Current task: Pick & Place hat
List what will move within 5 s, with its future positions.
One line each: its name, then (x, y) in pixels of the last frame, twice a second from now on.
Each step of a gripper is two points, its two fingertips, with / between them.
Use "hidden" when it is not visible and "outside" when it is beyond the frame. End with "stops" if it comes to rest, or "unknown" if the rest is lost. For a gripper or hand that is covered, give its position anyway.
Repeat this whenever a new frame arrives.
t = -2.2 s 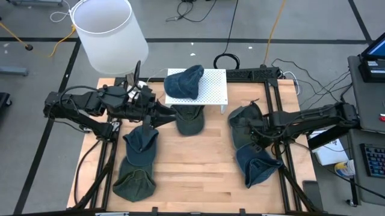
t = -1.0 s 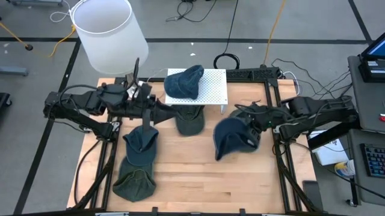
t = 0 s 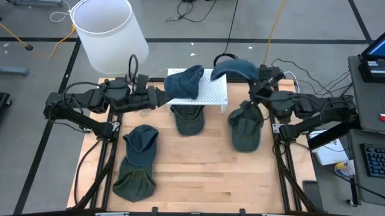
blue baseball cap: (236, 70) (232, 55) (221, 56) (218, 57) (215, 58) (221, 63) (221, 74) (203, 85) (188, 95) (190, 111) (191, 117)
robot's left gripper: (177, 95)/(179, 93) (188, 84)/(187, 80) (198, 83)/(196, 77) (201, 80)/(199, 74) (199, 73)/(198, 72) (200, 73)/(200, 73) (202, 89)/(202, 89) (182, 95)/(182, 95) (163, 105)/(163, 105) (163, 120)/(163, 120) (165, 128)/(165, 128)
robot's right gripper: (246, 75)/(247, 75) (238, 65)/(238, 65) (227, 67)/(227, 67) (225, 74)/(225, 74) (223, 81)/(224, 79) (223, 103)/(232, 93) (240, 100)/(254, 90) (249, 112)/(259, 101) (261, 108)/(268, 98) (255, 121)/(259, 106) (228, 126)/(229, 112)

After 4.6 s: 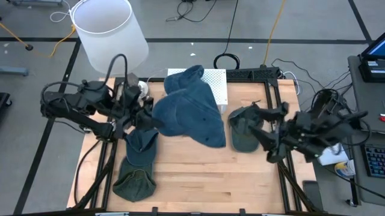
blue baseball cap: (191, 115) (191, 118) (193, 120) (194, 123) (224, 109) (216, 91) (198, 74) (179, 56) (179, 71) (179, 78) (177, 82)
robot's left gripper: (164, 124)/(164, 124) (165, 128)/(165, 129) (167, 130)/(167, 130) (166, 128)/(165, 130) (164, 135)/(162, 142) (164, 137)/(160, 145) stops
robot's right gripper: (249, 125)/(253, 109) (224, 131)/(223, 117) (220, 141)/(216, 131) (220, 132)/(220, 132) (223, 95)/(222, 94) (201, 66)/(201, 66) (186, 40)/(186, 40) (177, 36)/(177, 36) (176, 54)/(176, 54) (178, 60)/(178, 60) (176, 67)/(176, 67)

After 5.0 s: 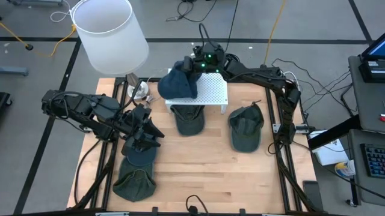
robot's left gripper: (164, 137)/(160, 145) (164, 137)/(160, 145) (164, 137)/(160, 145) (164, 138)/(160, 146) (163, 138)/(159, 147) (160, 137)/(160, 144) (157, 140)/(163, 143) (153, 148)/(161, 150) (152, 154)/(160, 155) (150, 151)/(159, 152) (148, 151)/(156, 152)
robot's right gripper: (176, 67)/(176, 67) (183, 66)/(183, 66) (191, 80)/(192, 80) (191, 76)/(194, 76) (196, 74)/(202, 74) (209, 76)/(214, 75) (214, 91)/(216, 85) (214, 100)/(215, 92) stops

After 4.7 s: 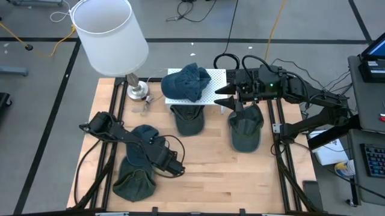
blue baseball cap: (141, 145) (141, 145) (141, 145) (140, 145) (140, 144) (141, 141) (143, 138) (144, 141) (146, 149) (149, 150) (157, 142)
robot's left gripper: (150, 151)/(158, 152) (148, 151)/(156, 152) (148, 151)/(156, 152) (147, 152)/(154, 153) (150, 153)/(150, 153) (147, 149)/(147, 149) (141, 146)/(141, 146) (135, 148)/(135, 149) (127, 155)/(127, 155) (121, 149)/(121, 149) (124, 143)/(124, 143)
robot's right gripper: (215, 101)/(215, 93) (215, 105)/(215, 97) (215, 107)/(215, 98) (215, 107)/(215, 98) (215, 107)/(215, 98) (215, 107)/(215, 98) (215, 107)/(215, 98) (215, 107)/(215, 98) (212, 103)/(212, 95) (212, 104)/(211, 93) (214, 117)/(213, 104)

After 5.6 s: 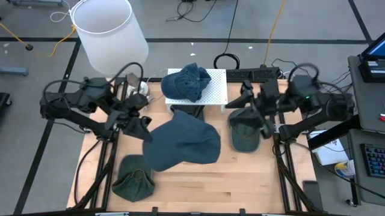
blue baseball cap: (181, 142) (190, 140) (192, 133) (192, 130) (192, 124) (206, 126) (234, 118) (215, 94) (202, 76) (189, 61) (179, 57)
robot's left gripper: (152, 140)/(152, 140) (160, 137)/(160, 137) (164, 132)/(164, 132) (165, 127)/(165, 127) (167, 121)/(166, 121) (164, 125)/(160, 125) (163, 130)/(160, 131) (166, 133)/(163, 136) (158, 114)/(158, 119) (153, 119)/(154, 124) (150, 120)/(151, 125)
robot's right gripper: (231, 118)/(226, 108) (236, 120)/(232, 116) (229, 135)/(223, 131) (231, 133)/(226, 131) (228, 132)/(228, 132) (237, 116)/(237, 116) (236, 102)/(236, 102) (221, 75)/(221, 75) (205, 62)/(205, 62) (191, 36)/(191, 36) (179, 33)/(179, 33)

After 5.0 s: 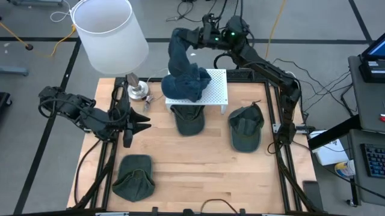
blue baseball cap: (179, 57) (177, 70) (180, 76) (183, 80) stops
robot's left gripper: (150, 120)/(151, 125) (150, 120)/(151, 125) (150, 121)/(151, 127) (150, 121)/(151, 127) (150, 121)/(151, 127) (150, 121)/(151, 127) (150, 123)/(151, 128) (150, 123)/(151, 128) (150, 126)/(151, 131) (149, 129)/(150, 133) (153, 141)/(156, 143)
robot's right gripper: (179, 33)/(179, 33) (173, 50)/(173, 50) (175, 59)/(175, 59) (190, 66)/(190, 66) (196, 75)/(196, 75) (199, 76)/(199, 76) (197, 77)/(199, 77) (196, 74)/(200, 76) (206, 71)/(210, 73) (218, 75)/(219, 75) (227, 85)/(226, 83)

